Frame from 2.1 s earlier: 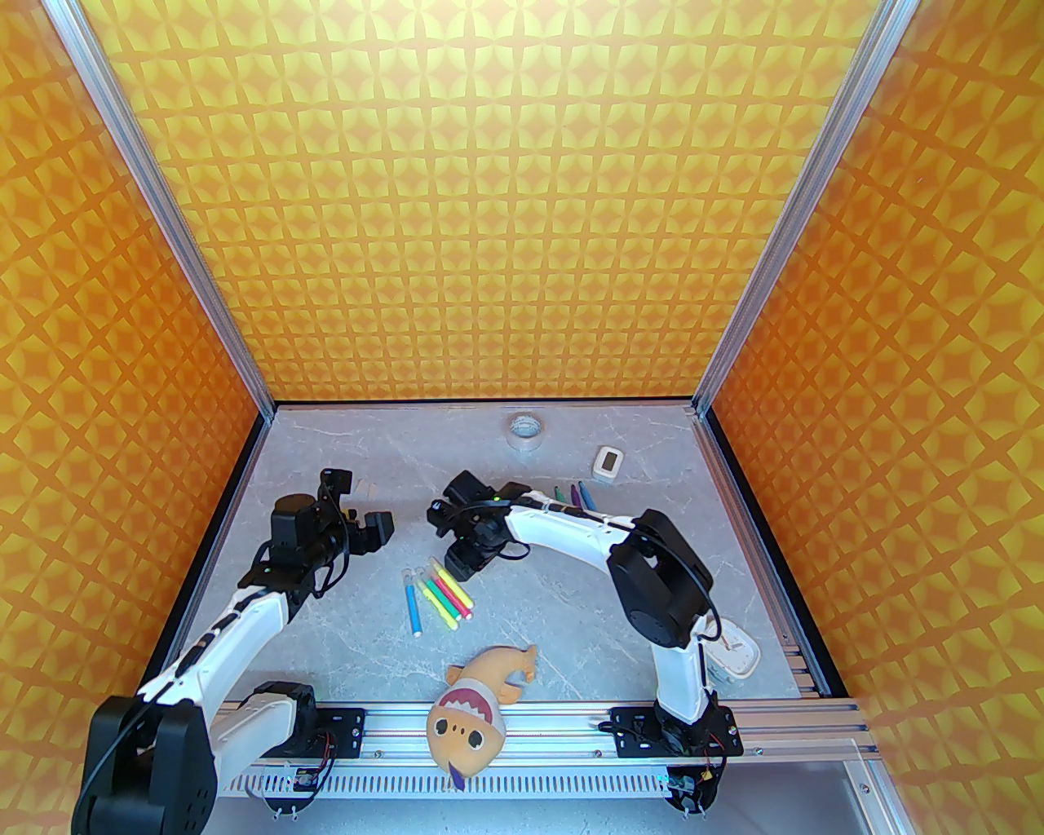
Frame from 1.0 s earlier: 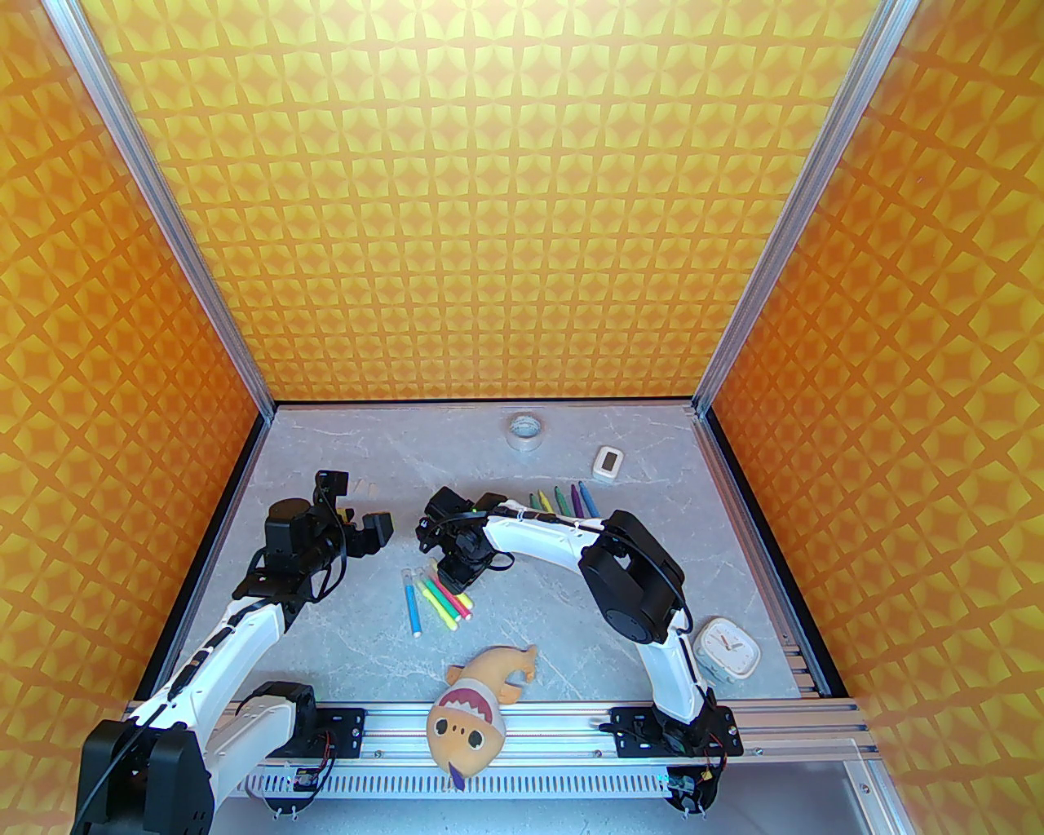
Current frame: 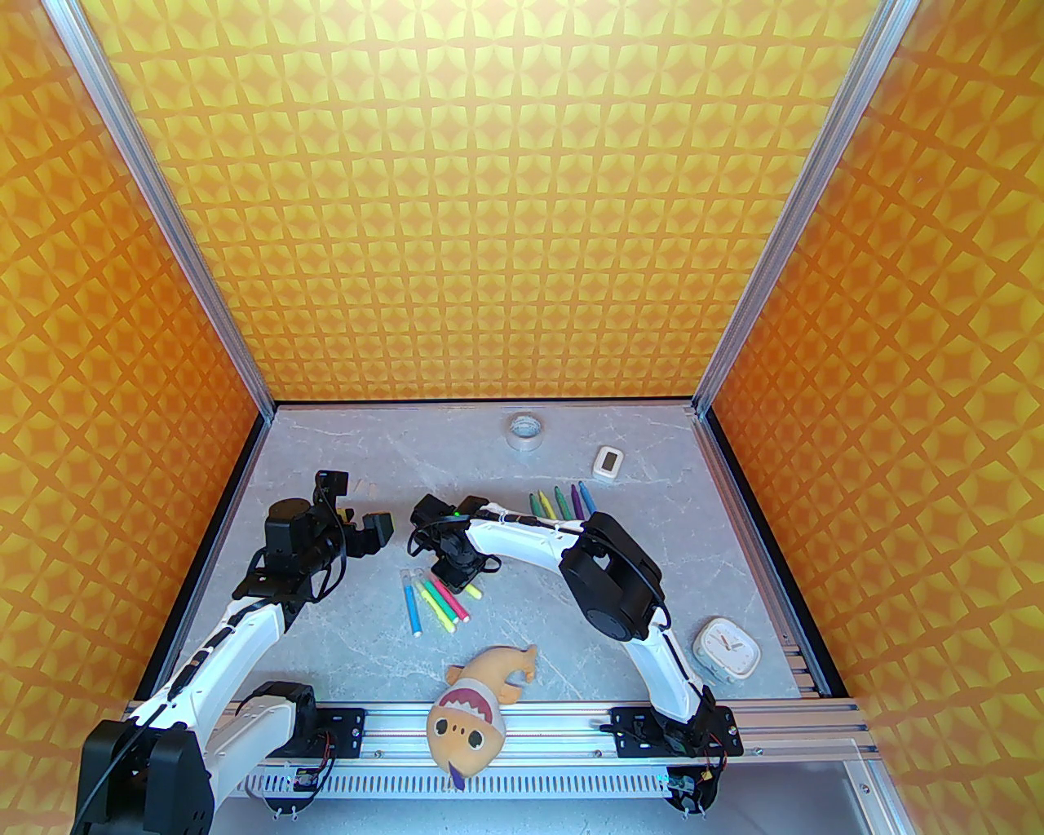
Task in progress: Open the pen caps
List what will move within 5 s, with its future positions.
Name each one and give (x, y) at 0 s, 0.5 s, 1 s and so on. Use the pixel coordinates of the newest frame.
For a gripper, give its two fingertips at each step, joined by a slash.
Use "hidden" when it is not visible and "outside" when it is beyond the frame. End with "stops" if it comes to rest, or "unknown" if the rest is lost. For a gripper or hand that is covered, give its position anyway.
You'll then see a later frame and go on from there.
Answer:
yellow highlighter pen: (460, 577) (464, 565) (455, 550) (444, 535) (444, 535) (444, 535) (445, 531) (447, 531) (457, 533) (491, 546) (511, 520)
clear pen cap: (436, 556) (445, 543) (439, 526) (429, 509) (431, 510) (431, 510) (432, 507) (432, 501) (432, 488) (411, 458) hidden
left gripper: (388, 517)/(388, 535) (391, 520)/(392, 536) (405, 512)/(408, 529) (423, 502)/(426, 519) (436, 499)/(437, 517) (434, 501)/(436, 514) (437, 500)/(439, 507) (437, 495)/(438, 502) (434, 484)/(436, 491) (413, 455)/(414, 462) (390, 475)/(391, 481)
right gripper: (452, 577)/(458, 572) (459, 566)/(465, 562) (452, 554)/(459, 549) (442, 541)/(449, 537) (442, 541)/(449, 537) (442, 541)/(449, 537) (442, 538)/(449, 533) (444, 537)/(451, 532) (454, 540)/(460, 535) (486, 550)/(493, 545) (506, 524)/(512, 520)

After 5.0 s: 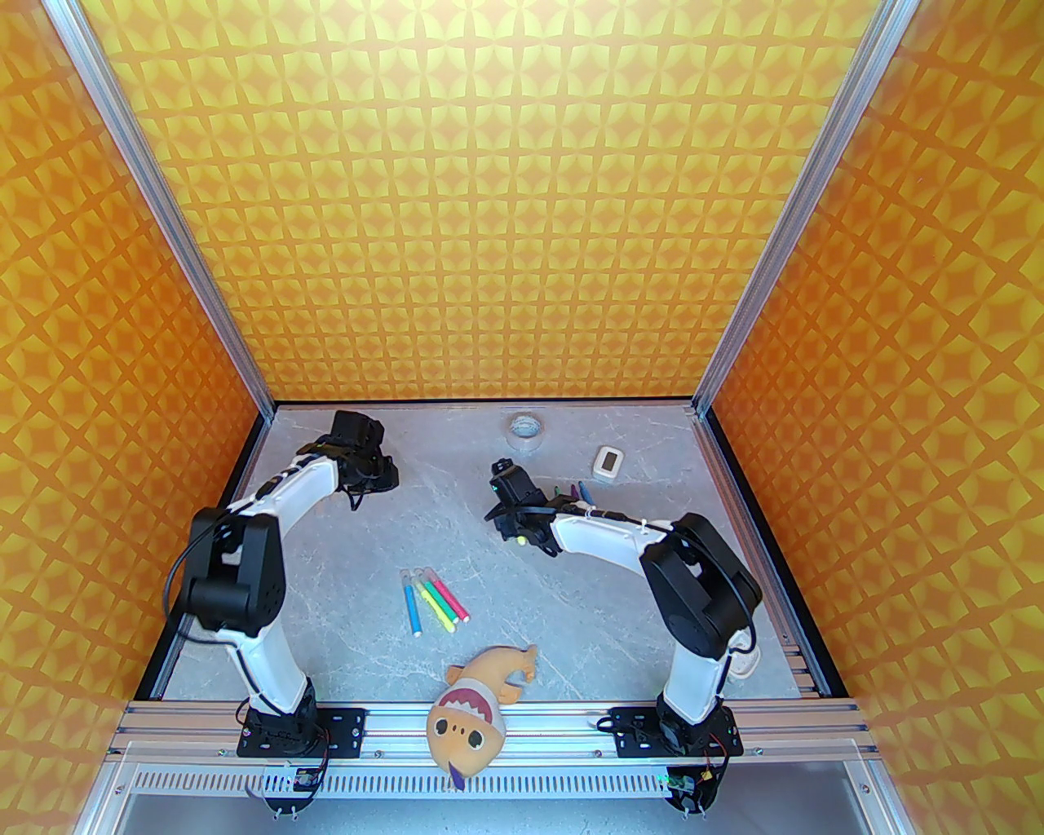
left gripper: (390, 475)/(391, 481) (377, 485)/(382, 487) (372, 490)/(380, 492) (373, 493)/(385, 499) (385, 498)/(391, 511) (394, 503)/(394, 521) stops
right gripper: (506, 524)/(512, 520) (520, 521)/(528, 518) (519, 523)/(529, 519) (512, 527)/(525, 521) (498, 534)/(511, 527) (483, 546)/(496, 538) (457, 577)/(470, 568) (443, 594)/(455, 585) (447, 592)/(456, 585) (450, 590)/(457, 584) (457, 587)/(463, 582)

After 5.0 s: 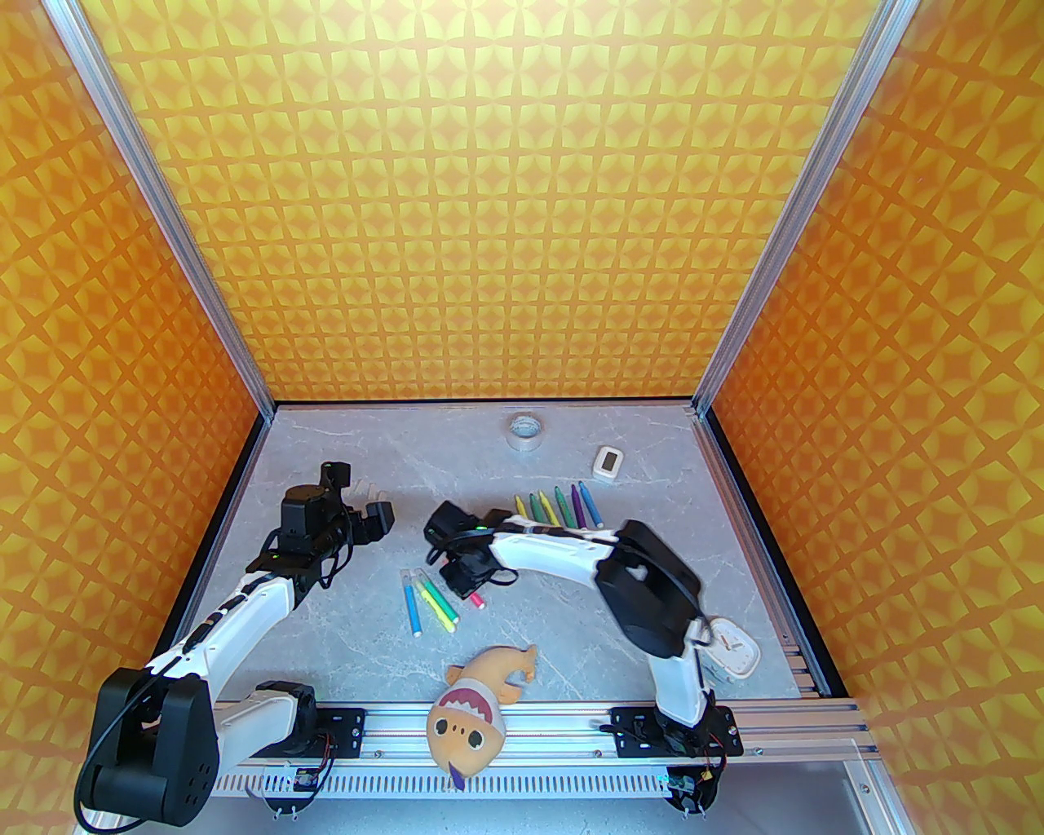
pink highlighter pen: (463, 587) (452, 555) (442, 548) (439, 546) (438, 546) (438, 545) (438, 543) (439, 541) (455, 537) (482, 531) (505, 525)
clear pen cap: (440, 564) (434, 527) (426, 520) (424, 519) (424, 519) (424, 517) (424, 514) (424, 512) hidden hidden hidden
left gripper: (390, 507)/(390, 525) (408, 507)/(411, 524) (420, 506)/(423, 524) (424, 506)/(427, 521) (427, 506)/(428, 518) (428, 505)/(429, 515) (428, 503)/(430, 512) (429, 501)/(430, 508) (421, 496)/(422, 502) (407, 488)/(409, 494) (395, 483)/(397, 489)
right gripper: (457, 587)/(463, 582) (447, 558)/(454, 553) (439, 552)/(445, 547) (437, 551)/(443, 546) (436, 551)/(442, 546) (435, 550)/(442, 545) (435, 547)/(441, 542) (434, 544)/(441, 539) (450, 540)/(457, 535) (477, 534)/(484, 531) (500, 528)/(507, 525)

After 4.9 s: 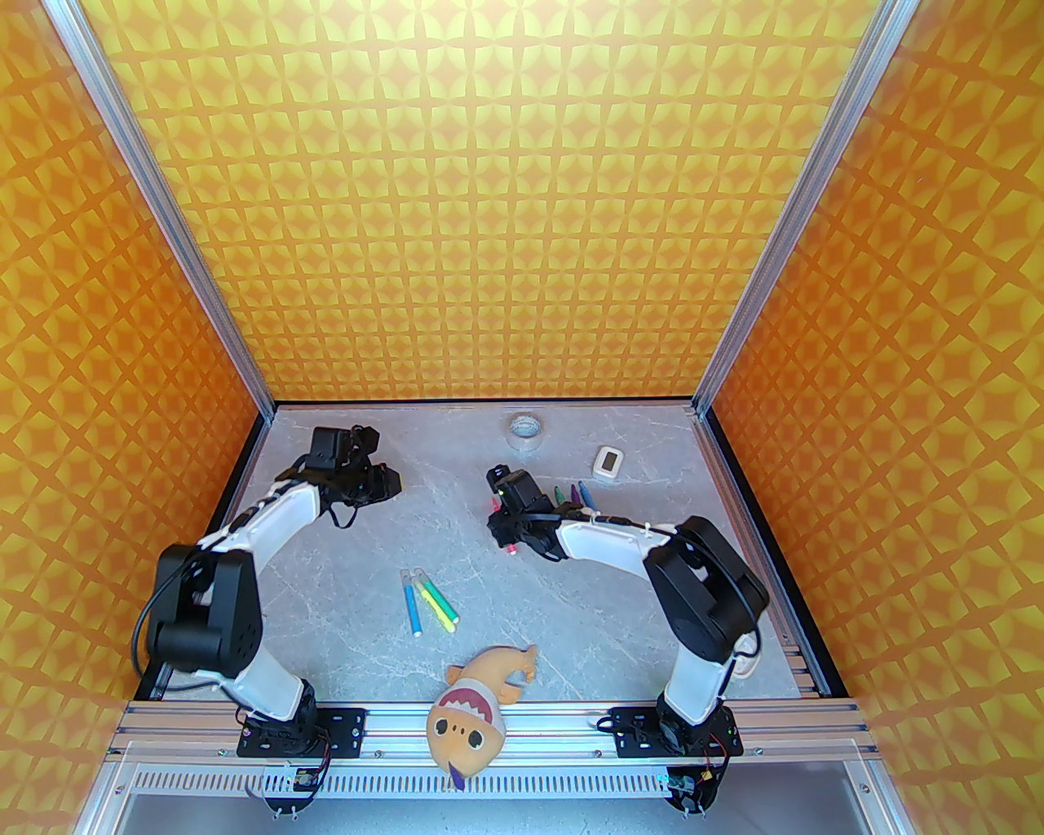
left gripper: (396, 481)/(398, 488) (390, 492)/(395, 496) (383, 492)/(388, 494) (384, 496)/(389, 497) (383, 497)/(392, 500) (387, 490)/(399, 499) (397, 495)/(400, 511) (398, 520)/(398, 538) (391, 524)/(391, 542) stops
right gripper: (499, 530)/(506, 527) (506, 519)/(512, 515) (507, 524)/(516, 520) (507, 524)/(516, 520) (506, 524)/(516, 520) (504, 525)/(517, 520) (498, 528)/(511, 523) (469, 560)/(482, 552) (442, 594)/(455, 584) (434, 603)/(447, 594) (437, 600)/(447, 593)

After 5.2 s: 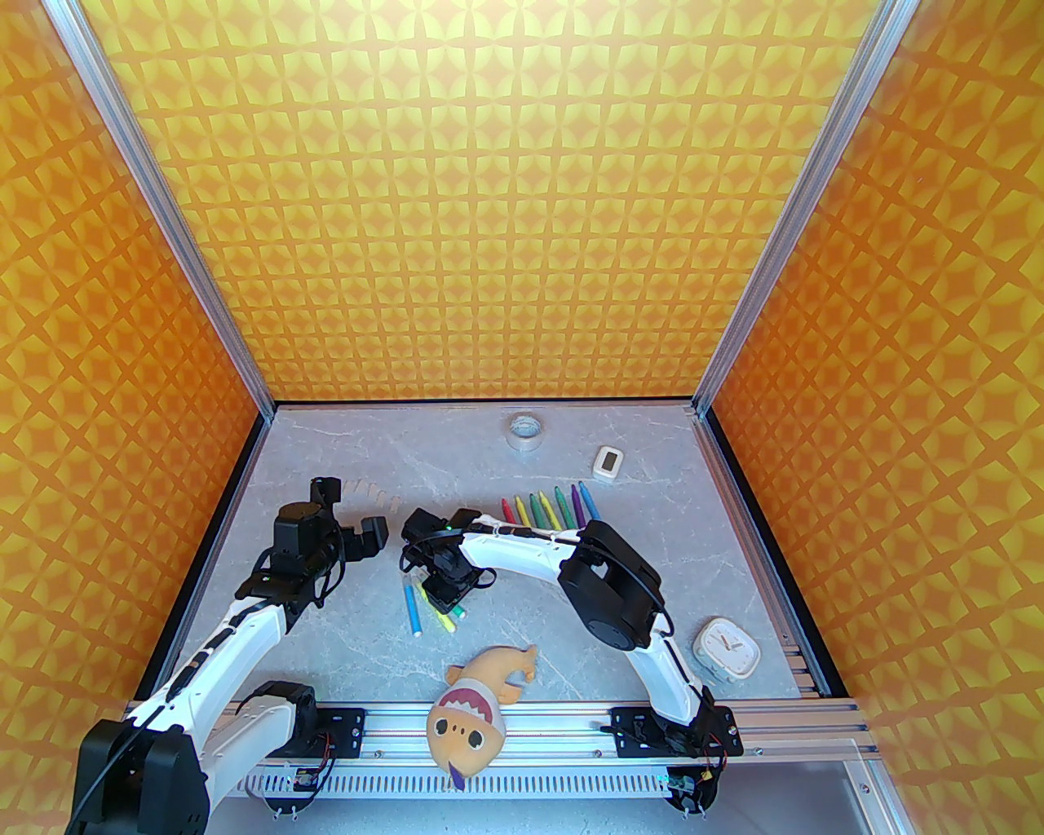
green highlighter pen: (445, 597) (446, 590) (452, 570) (458, 540) (446, 534) (442, 540) (442, 540) (442, 540) (444, 536) (446, 535) (457, 537)
clear pen cap: (421, 574) (420, 569) (432, 547) (443, 514) (431, 507) (428, 512) (429, 512) (431, 513) (431, 508) (433, 506) (442, 507)
left gripper: (383, 522)/(383, 540) (382, 521)/(382, 539) (386, 523)/(386, 541) (401, 521)/(402, 539) (421, 510)/(424, 527) (430, 501)/(433, 518) (433, 501)/(434, 516) (434, 503)/(436, 511) (436, 500)/(437, 507) (437, 499)/(439, 506) (447, 499)/(449, 506)
right gripper: (439, 599)/(447, 592) (439, 591)/(446, 585) (447, 573)/(453, 567) (456, 547)/(463, 542) (446, 541)/(452, 537) (440, 545)/(447, 540) (440, 545)/(447, 540) (440, 545)/(447, 540) (440, 541)/(447, 536) (443, 540)/(449, 535) (455, 541)/(462, 537)

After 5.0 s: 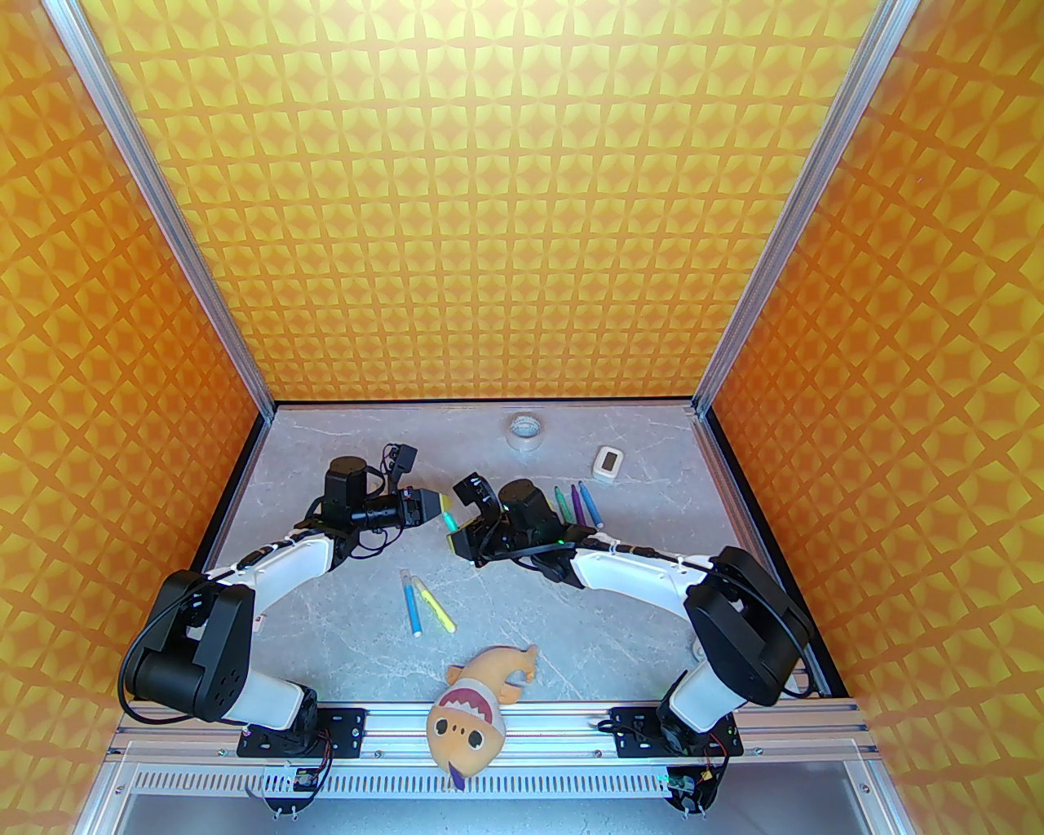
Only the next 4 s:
green highlighter pen: (457, 537) (472, 566) (480, 544) (488, 527) stops
clear pen cap: (442, 507) (427, 477) (414, 482) hidden hidden hidden hidden hidden (396, 506)
left gripper: (447, 499)/(449, 506) (431, 472)/(432, 478) (416, 478)/(417, 485) (406, 487)/(409, 493) (401, 495)/(405, 499) (398, 499)/(405, 502) (395, 502)/(406, 505) (393, 504)/(407, 508) (403, 486)/(413, 496)
right gripper: (455, 541)/(462, 537) (470, 573)/(477, 568) (477, 549)/(484, 544) (483, 532)/(490, 528) (487, 528)/(494, 525) stops

